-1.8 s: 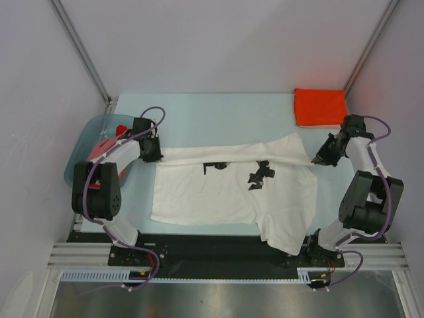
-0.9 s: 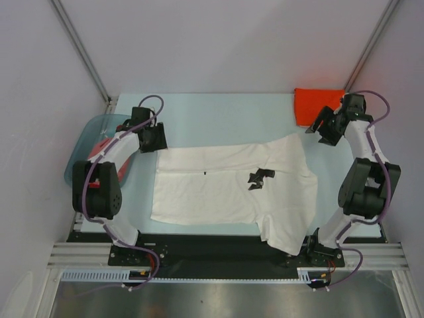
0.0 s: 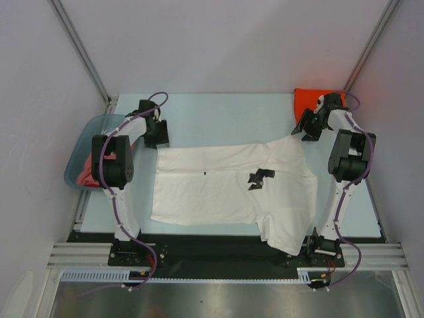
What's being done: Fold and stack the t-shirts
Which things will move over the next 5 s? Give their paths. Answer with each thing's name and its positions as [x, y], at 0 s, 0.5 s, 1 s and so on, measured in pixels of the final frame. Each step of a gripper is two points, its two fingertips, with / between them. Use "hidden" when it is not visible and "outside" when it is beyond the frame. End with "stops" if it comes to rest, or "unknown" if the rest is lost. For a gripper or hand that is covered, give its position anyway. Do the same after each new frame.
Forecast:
white t-shirt with black print: [240, 188] [240, 188] [240, 188] [240, 187] [240, 187] [239, 185] [234, 177] [228, 169] [230, 171] [232, 172] [233, 174]
robot's left gripper: [157, 148]/[168, 146] [161, 146]/[161, 146] [159, 145]/[159, 145] [151, 148]/[161, 145] [154, 153]/[165, 151] [160, 145]/[160, 145] [148, 129]/[151, 129] [143, 131]/[155, 128] [176, 151]/[187, 150] [174, 158]/[184, 156] [164, 158]/[175, 155]
robot's right gripper: [293, 134]/[302, 139] [300, 139]/[300, 139] [303, 138]/[303, 138] [302, 135]/[302, 135] [302, 135]/[302, 135] [300, 136]/[300, 136] [293, 122]/[294, 123] [297, 126]/[305, 131] [296, 164]/[305, 170] [299, 172]/[299, 173] [309, 180]/[311, 183]

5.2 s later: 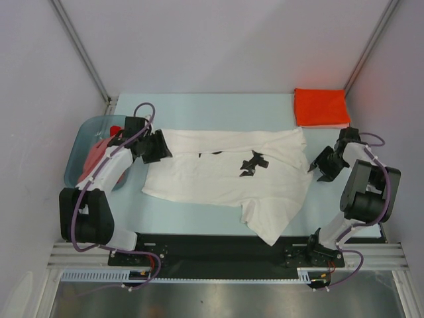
robot's left gripper: [160, 159]/[171, 155] [158, 168]/[168, 164] [156, 168]/[166, 164] [160, 155]/[170, 150] [165, 144]/[174, 140] stops
robot's right gripper: [309, 171]/[318, 179] [280, 134]/[286, 137] [260, 138]/[267, 141] [263, 142]/[270, 144] [266, 145]/[266, 145] [267, 145]/[267, 145] [262, 163]/[262, 163] [276, 136]/[281, 139] [292, 127]/[299, 131] [292, 130]/[298, 134] [305, 137]/[305, 137]

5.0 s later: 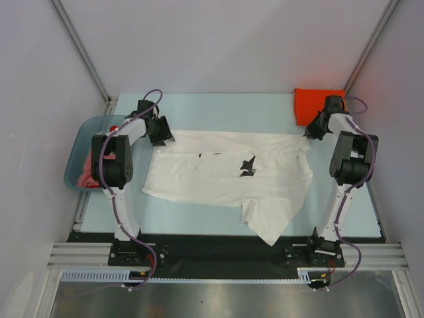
robot's left gripper: [165, 144]/[174, 140] [165, 144]/[175, 140] [227, 147]/[236, 146] [250, 170]/[257, 170] [250, 167]/[258, 166] [254, 166]/[259, 165] [257, 166]/[258, 166] [257, 166]/[257, 166] [250, 167]/[250, 167] [246, 165]/[252, 165] [217, 142]/[223, 142]
robot's right gripper: [305, 137]/[305, 137] [309, 130]/[316, 135] [297, 161]/[301, 164] [296, 171]/[301, 175] [296, 172]/[300, 176] [295, 173]/[298, 176] [295, 173]/[296, 174] [297, 172]/[297, 172] [294, 180]/[294, 180] [297, 167]/[302, 174] [301, 130]/[311, 138]

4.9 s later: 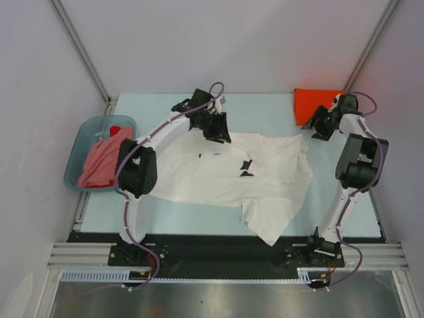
robot's left gripper: [225, 142]/[231, 142] [203, 149]/[209, 148] [181, 140]/[185, 138] [180, 143]/[182, 141] [177, 140]/[183, 137] [167, 138]/[176, 136] [146, 180]/[155, 175] [140, 185]/[150, 179] [139, 187]/[148, 181] [140, 189]/[149, 182] [138, 192]/[149, 184]
robot's right gripper: [303, 128]/[312, 136] [298, 132]/[307, 137] [300, 137]/[305, 139] [307, 137]/[307, 137] [308, 134]/[310, 136] [318, 138]/[332, 144] [272, 184]/[284, 188] [272, 231]/[282, 234] [269, 237]/[279, 242] [270, 235]/[277, 239] [274, 235]/[274, 235]

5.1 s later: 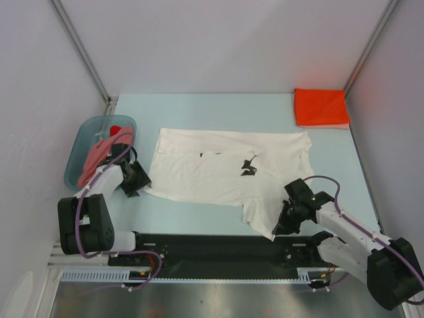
white t-shirt with black print: [235, 173] [234, 169] [233, 165] [232, 162] [233, 160] [235, 157] [236, 156] stops
robot's left gripper: [139, 194]/[149, 186] [146, 190]/[146, 190] [146, 188]/[146, 188] [150, 183]/[150, 183] [149, 174]/[149, 174] [152, 159]/[152, 159] [156, 148]/[156, 148] [157, 147]/[157, 147] [156, 145]/[156, 145] stops
robot's right gripper: [274, 233]/[274, 233] [276, 227]/[276, 227] [290, 199]/[290, 199] [299, 174]/[299, 174] [299, 175]/[299, 175] [300, 166]/[300, 166] [298, 159]/[298, 159] [293, 151]/[293, 151] [290, 140]/[290, 140] stops

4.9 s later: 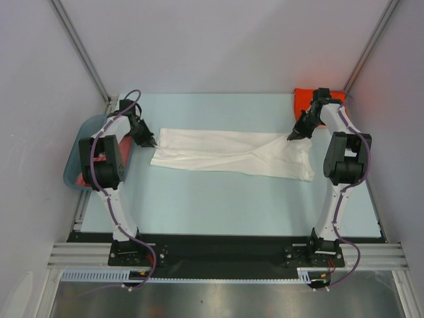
robot's left gripper: [154, 146]/[156, 144] [147, 143]/[165, 135] [163, 144]/[173, 141] [177, 156]/[179, 155] [174, 161]/[177, 161] [174, 161]/[176, 160] [159, 145]/[175, 141] [168, 148]/[186, 144] [170, 150]/[188, 146] [165, 152]/[183, 147] [158, 156]/[176, 151]
robot's right gripper: [290, 139]/[290, 139] [290, 138]/[298, 143] [285, 147]/[290, 150] [253, 158]/[253, 158] [242, 160]/[242, 160] [238, 140]/[238, 140] [251, 135]/[252, 135] [283, 163]/[286, 164] [279, 165]/[280, 166] [283, 155]/[291, 160] [293, 173]/[304, 185]

